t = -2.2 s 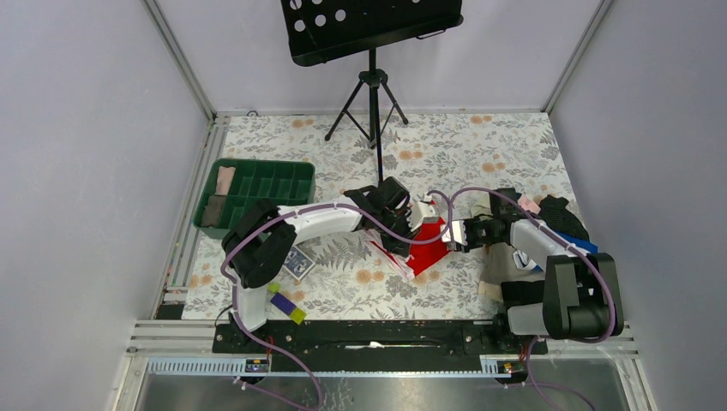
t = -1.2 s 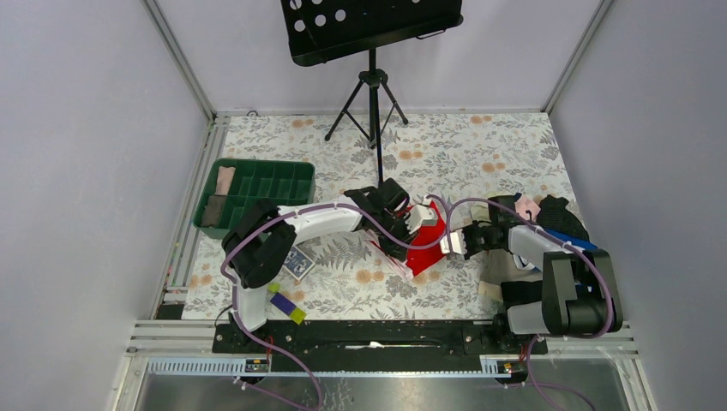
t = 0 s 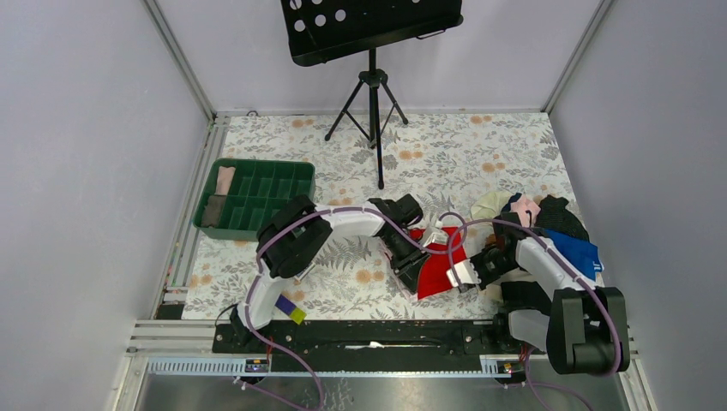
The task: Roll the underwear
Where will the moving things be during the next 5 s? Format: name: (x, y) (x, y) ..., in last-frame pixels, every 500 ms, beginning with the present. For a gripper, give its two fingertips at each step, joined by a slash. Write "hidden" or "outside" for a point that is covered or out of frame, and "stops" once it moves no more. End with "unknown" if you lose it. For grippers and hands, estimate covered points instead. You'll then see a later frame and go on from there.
red underwear with white waistband: (431, 261) (432, 261) (432, 262) (430, 264) (421, 255) (413, 248) (412, 250) (401, 245) (387, 238) stops
robot's left gripper: (414, 288)/(416, 292) (413, 231)/(417, 239) (407, 219)/(414, 226) (392, 236)/(398, 244) (362, 244)/(370, 253) (363, 220)/(372, 228) (405, 236)/(410, 245) (390, 238)/(384, 250) (376, 223)/(368, 239) (336, 221)/(347, 235) (331, 215)/(343, 227)
robot's right gripper: (467, 278)/(466, 276) (476, 259)/(473, 250) (466, 208)/(469, 207) (455, 236)/(456, 236) (422, 210)/(423, 210) (429, 187)/(436, 186) (474, 188)/(481, 190) (472, 194)/(480, 196) (450, 226)/(455, 216) (424, 269)/(419, 254) (422, 268)/(416, 252)

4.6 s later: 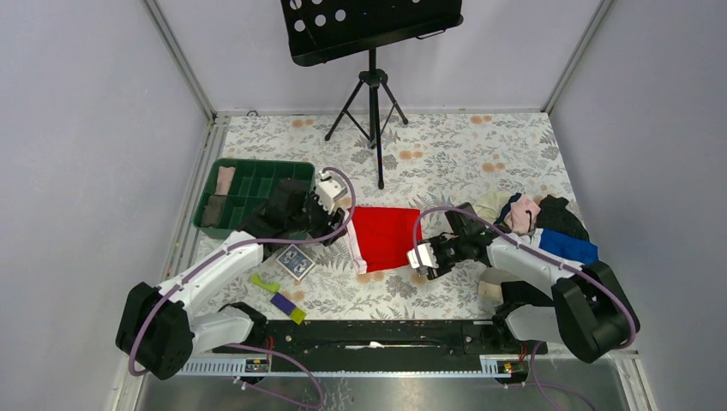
red underwear with white waistband: (385, 238) (383, 238) (383, 238) (384, 238) (384, 237) (384, 237) (384, 237) (386, 237) (393, 235) (400, 238) (403, 236)
robot's left gripper: (334, 219)/(346, 231) (330, 215)/(342, 227) (332, 218)/(342, 231) (349, 240)/(351, 259) (368, 259)/(366, 277) (368, 265)/(366, 280) (369, 257)/(367, 276) (367, 267)/(367, 269) (367, 252)/(367, 253) (372, 236)/(372, 236) (383, 213)/(383, 214)
robot's right gripper: (422, 269)/(417, 254) (422, 266)/(416, 250) (422, 265)/(416, 250) (419, 258)/(419, 258) (419, 259)/(419, 259) (419, 259)/(419, 259) (419, 260)/(419, 260) (420, 261)/(420, 261) (423, 262)/(423, 262) (428, 252)/(428, 252) (433, 235)/(433, 235)

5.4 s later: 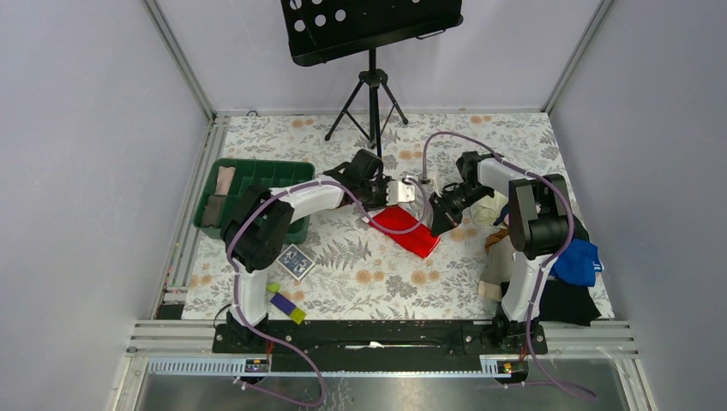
robot's left gripper: (386, 200)/(386, 206) (378, 180)/(384, 192) (360, 209)/(369, 218) (364, 215)/(371, 221) (393, 213)/(399, 219) (408, 220)/(412, 230) (375, 192)/(383, 203) (340, 224)/(350, 238) (369, 244)/(369, 265) (393, 249)/(389, 269) (401, 251)/(396, 270)
robot's right gripper: (432, 235)/(432, 235) (428, 224)/(434, 219) (424, 231)/(430, 228) (411, 246)/(418, 245) (426, 233)/(432, 228) (433, 253)/(436, 243) (418, 276)/(415, 260) (411, 273)/(407, 263) (403, 262)/(403, 262) stops

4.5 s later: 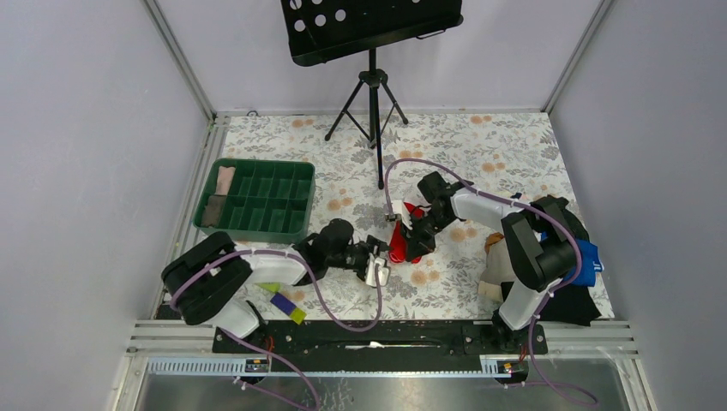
robot's left gripper: (395, 249)/(390, 270) (401, 251)/(397, 270) (404, 258)/(403, 261) (401, 252)/(400, 254) (398, 260)/(397, 262) (403, 257)/(402, 259) (404, 251)/(404, 252) (404, 253)/(404, 253) (403, 251)/(404, 251) (363, 219)/(371, 228) (366, 227)/(370, 249)
robot's right gripper: (406, 259)/(406, 259) (407, 259)/(407, 259) (407, 260)/(407, 254) (421, 230)/(423, 227) (412, 229)/(412, 227) (444, 184)/(449, 180) (436, 242)/(439, 232) (414, 271)/(411, 254) (407, 258)/(406, 253) (404, 258)/(403, 256) (405, 248)/(405, 247)

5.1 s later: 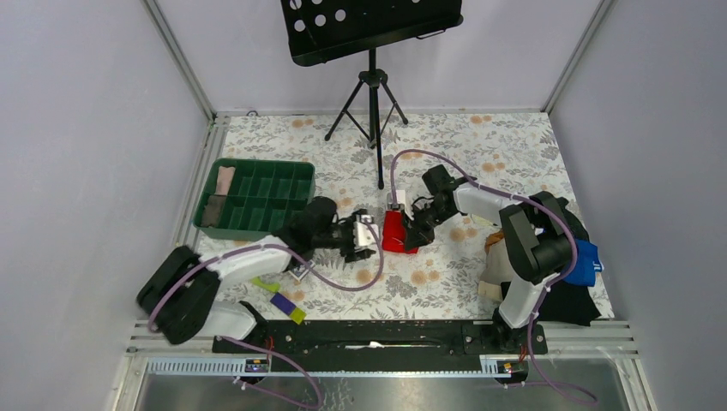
robot's left gripper: (373, 228)/(375, 250) (398, 231)/(394, 249) (399, 245)/(397, 253) (397, 245)/(397, 246) (392, 253)/(392, 254) (393, 259)/(393, 260) (395, 257)/(394, 258) (398, 254)/(398, 254) (398, 254)/(398, 254) (387, 248)/(388, 249) (364, 231)/(370, 244)
robot's right gripper: (405, 248)/(405, 247) (406, 247)/(406, 246) (405, 247)/(406, 246) (405, 232)/(407, 225) (419, 232)/(421, 229) (412, 228)/(415, 226) (430, 183)/(437, 176) (428, 247)/(431, 236) (407, 262)/(406, 246) (403, 249)/(403, 249) (407, 241)/(407, 241)

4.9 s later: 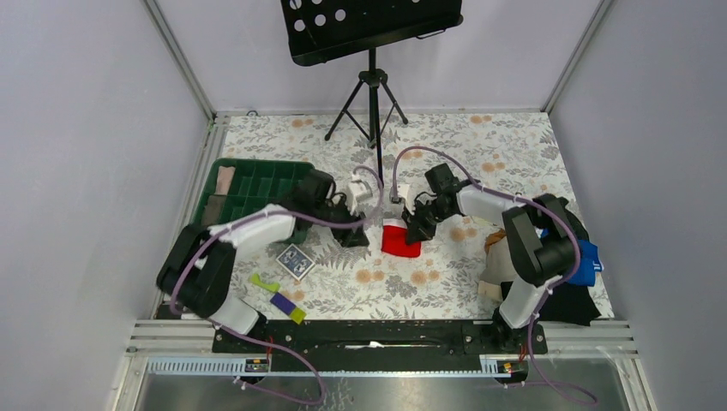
robot's left gripper: (363, 231)/(370, 243) (394, 235)/(389, 258) (402, 243)/(398, 253) (403, 245)/(402, 247) (407, 246)/(407, 247) (407, 245)/(407, 245) (407, 245)/(407, 246) (380, 216)/(385, 224) (358, 218)/(366, 232) (392, 230)/(388, 252) (410, 230)/(404, 249)
robot's right gripper: (407, 241)/(407, 241) (407, 241)/(407, 241) (408, 240)/(408, 240) (423, 217)/(429, 209) (448, 240)/(454, 224) (419, 260)/(419, 240) (410, 252)/(410, 242) (407, 248)/(406, 246) (404, 235)/(404, 234) stops

